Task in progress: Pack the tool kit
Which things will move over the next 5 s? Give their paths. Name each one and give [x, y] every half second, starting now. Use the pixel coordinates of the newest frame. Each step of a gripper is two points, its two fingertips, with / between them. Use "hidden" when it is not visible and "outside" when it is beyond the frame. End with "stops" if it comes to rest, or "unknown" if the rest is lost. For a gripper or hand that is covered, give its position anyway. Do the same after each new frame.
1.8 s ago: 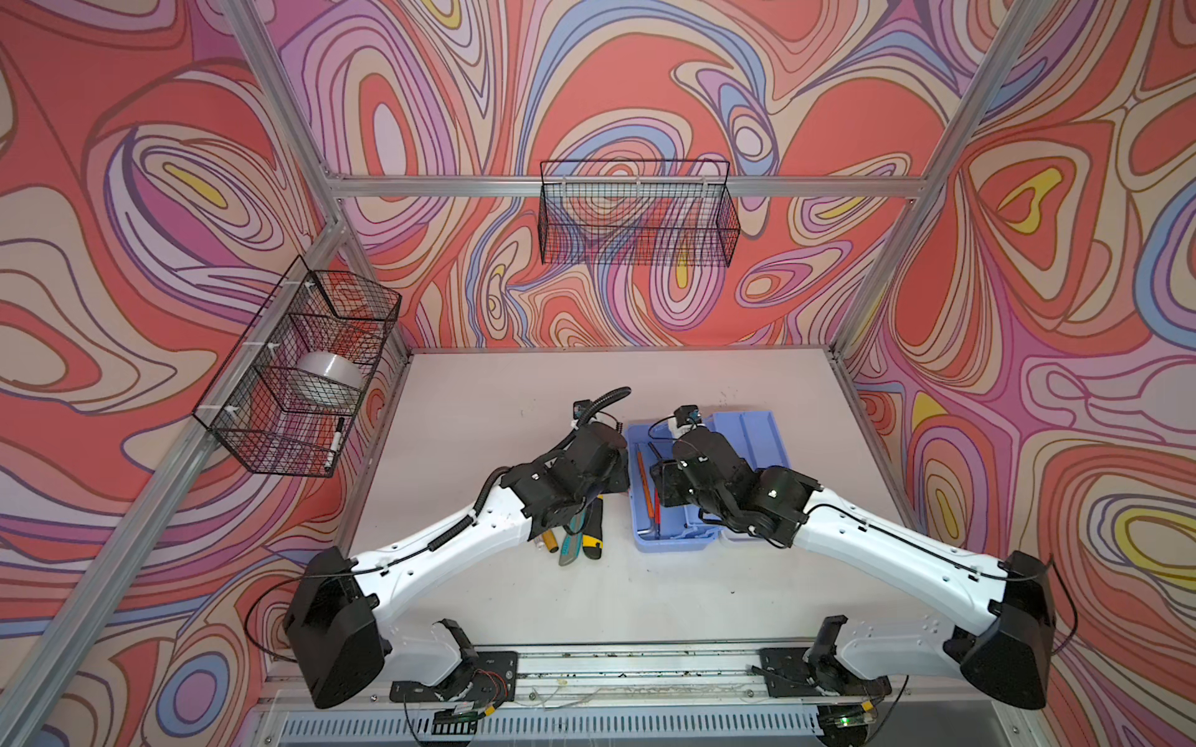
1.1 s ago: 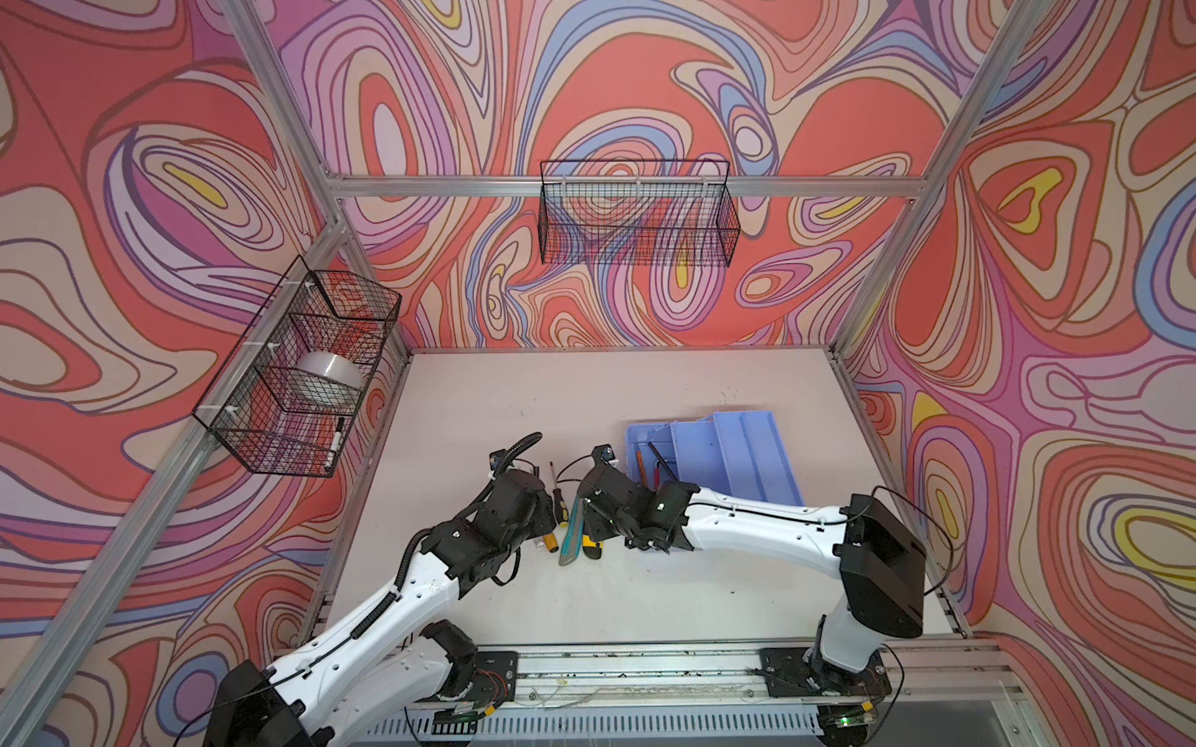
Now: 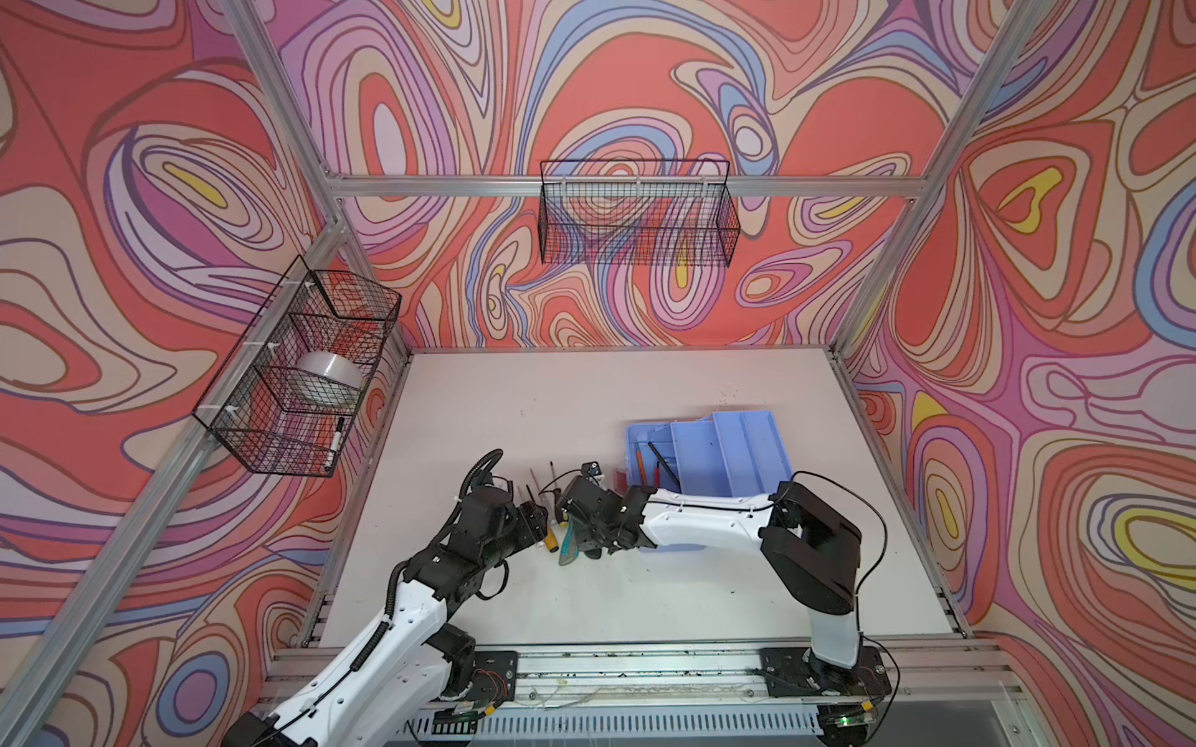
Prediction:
black and yellow utility knife: [592, 525] hidden hidden hidden hidden hidden hidden hidden hidden [697, 484] [697, 484]
robot's left gripper: [516, 526]/[544, 512] [518, 526]/[545, 512] [518, 526]/[545, 512] [518, 528]/[545, 514] [520, 526]/[547, 513] [523, 521]/[549, 509] [545, 508]/[572, 500] [550, 512]/[579, 506] [550, 514]/[578, 508] [563, 517]/[591, 516] [556, 530]/[583, 529]
robot's right gripper: [579, 530]/[602, 525] [581, 533]/[602, 528] [581, 531]/[600, 526] [583, 528]/[600, 523] [592, 491]/[610, 486] [679, 471]/[699, 468] [694, 478]/[713, 477] [689, 482]/[707, 480] [685, 483]/[708, 482] [688, 453]/[711, 453] [691, 460]/[714, 460]

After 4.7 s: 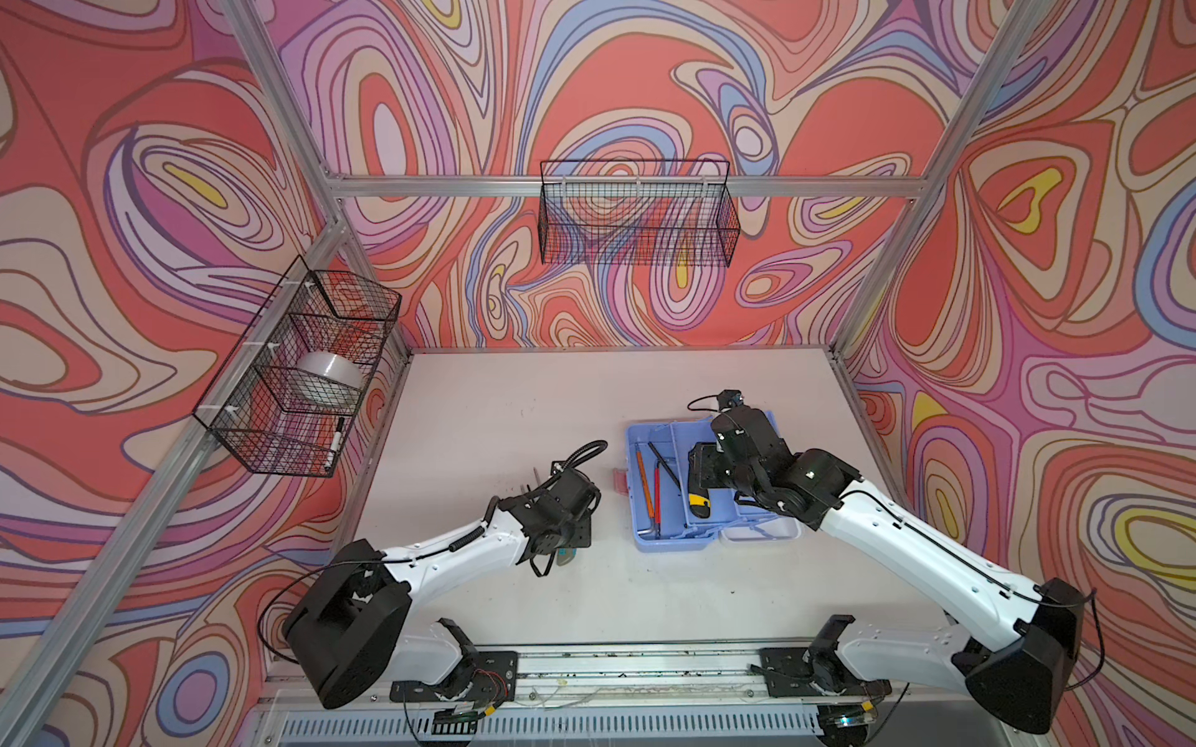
teal utility knife: [568, 527] [568, 527] [568, 527] [574, 529] [582, 529] [607, 530] stops
robot's left gripper: [557, 526]/[585, 526] [557, 532]/[583, 532] [562, 536]/[583, 536] [569, 534]/[581, 533] [573, 526]/[584, 526] [581, 503]/[600, 502] [579, 524]/[604, 524] [588, 524]/[615, 525] [596, 523]/[612, 524] [596, 523]/[608, 523] [589, 516]/[600, 517]

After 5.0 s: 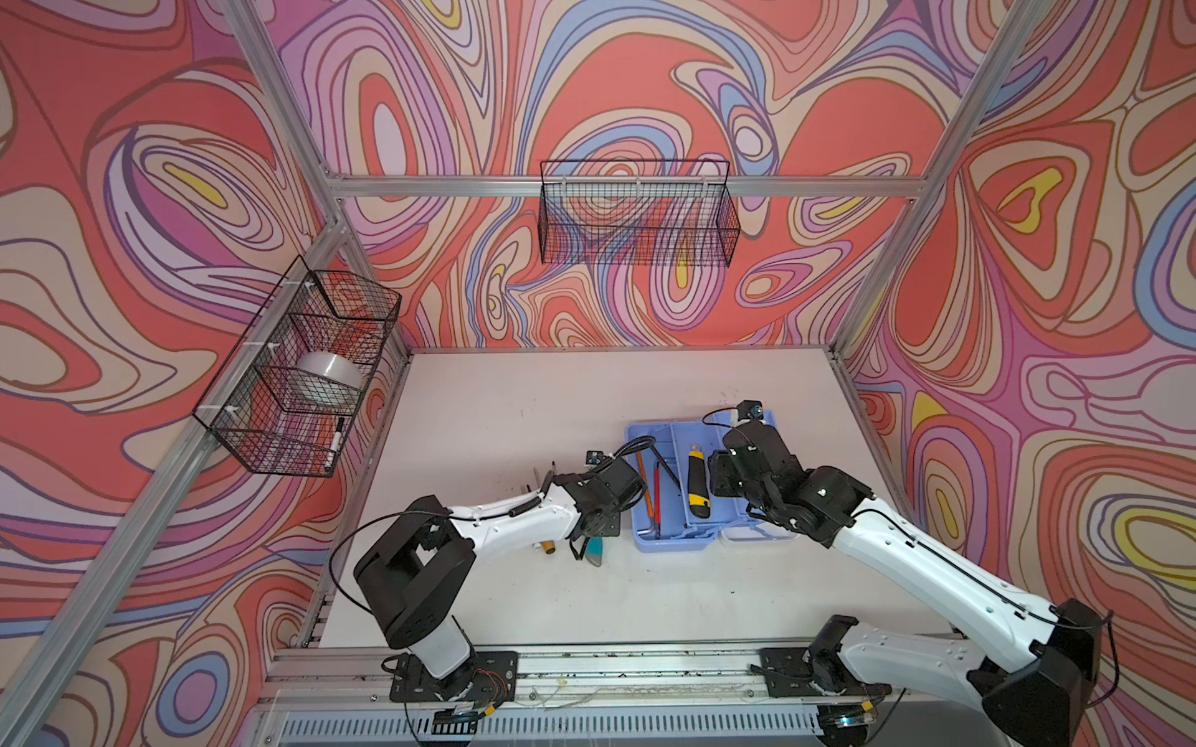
teal utility knife: [600, 529] [609, 500] [663, 480] [697, 476] [712, 481] [720, 486] [720, 486] hidden hidden [720, 486] [720, 486]
robot's left gripper: [589, 516]/[600, 517] [600, 486]/[612, 486] [660, 465]/[672, 465] [694, 462]/[706, 462] [707, 468]/[718, 467] [704, 468]/[724, 466] [660, 445]/[688, 444] [526, 498]/[554, 490] [496, 530]/[520, 513] stops
robot's right gripper: [710, 460]/[733, 461] [720, 452]/[744, 454] [740, 445]/[765, 448] [749, 447]/[775, 450] [753, 453]/[779, 456] [749, 457]/[775, 460] [722, 453]/[743, 454] [627, 463]/[650, 459] [561, 499]/[583, 492] [549, 508]/[570, 500] [553, 512]/[571, 506]

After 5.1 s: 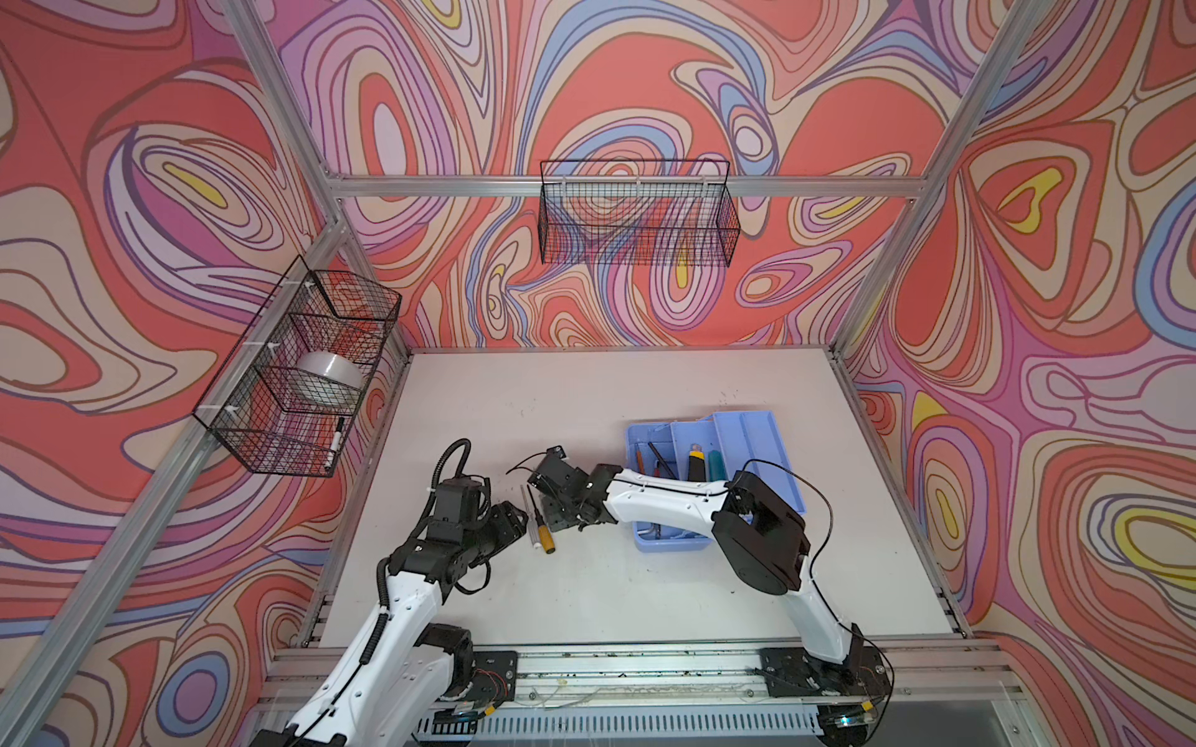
robot's right gripper: [553, 512]/[571, 506] [555, 511]/[572, 506] [557, 507]/[571, 502] [560, 507]/[570, 504] [576, 499]/[586, 495] [656, 458]/[668, 456] [741, 467]/[754, 467] [740, 476]/[751, 475] [733, 481]/[748, 481] [730, 469]/[748, 469] [669, 452]/[685, 450]

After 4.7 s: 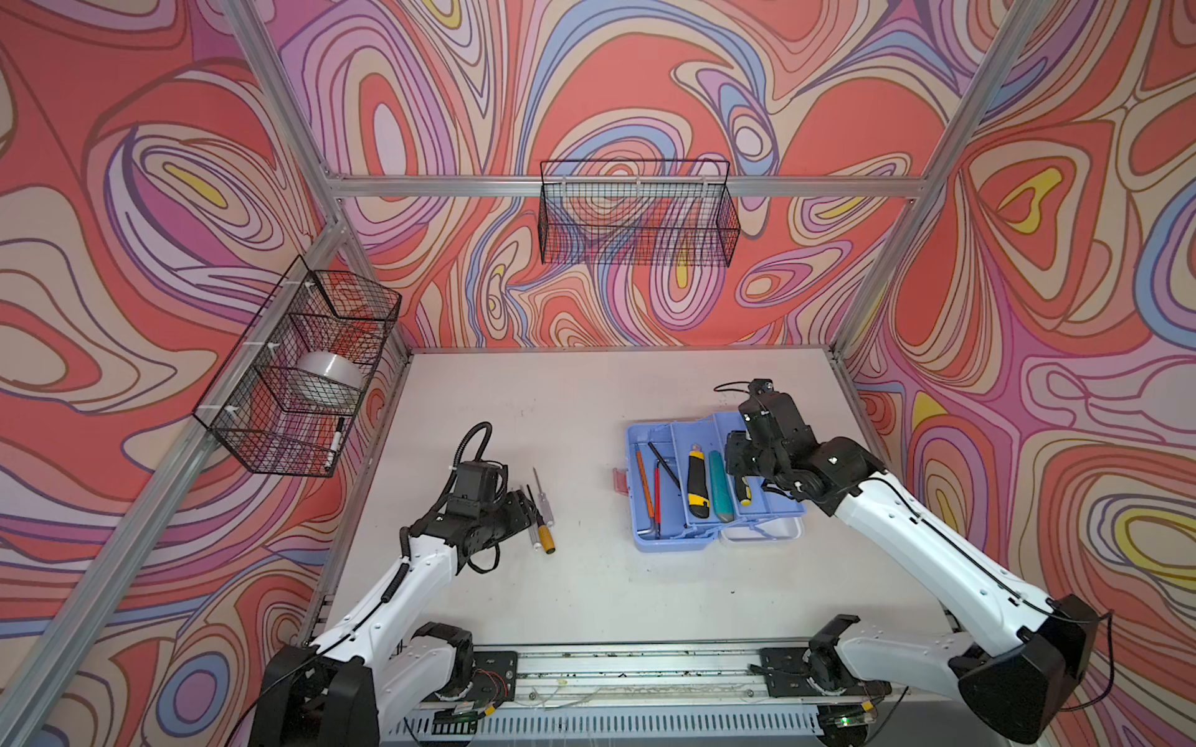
robot's left gripper: [509, 522]/[533, 508] [502, 527]/[527, 513] [503, 548]/[527, 533] [504, 550]/[527, 535] [502, 548]/[525, 533] [502, 549]/[525, 534] [502, 551]/[525, 535] [504, 545]/[528, 529] [508, 541]/[531, 526] [514, 533]/[538, 520] [514, 533]/[538, 520]
robot's right gripper: [728, 444]/[746, 444] [630, 469]/[645, 465] [560, 493]/[576, 488] [541, 506]/[556, 500] [543, 509]/[557, 503] [547, 507]/[556, 504] [551, 506]/[557, 503] [570, 503]/[576, 500] [618, 474]/[625, 472] [722, 459]/[730, 459] [747, 474]/[755, 473]

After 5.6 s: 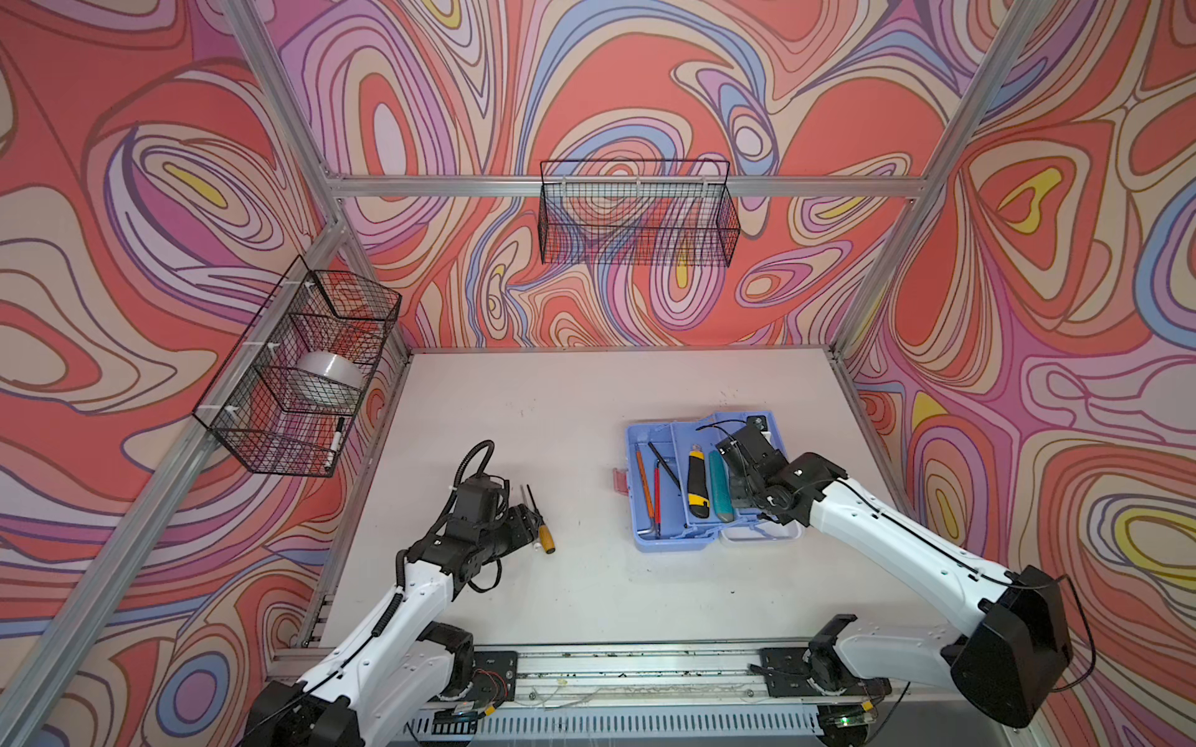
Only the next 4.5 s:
robot's left gripper: [513, 533]/[537, 520] [512, 533]/[537, 520] [512, 534]/[536, 521] [508, 537]/[532, 523] [497, 545]/[521, 529] stops
robot's right gripper: [749, 481]/[761, 481] [747, 475]/[762, 475] [704, 456]/[719, 456] [601, 496]/[618, 491] [547, 535]/[563, 528] [538, 536]/[553, 528] [542, 540]/[555, 533] [540, 535]/[552, 529] [541, 531]/[550, 526] [556, 526]/[564, 521]

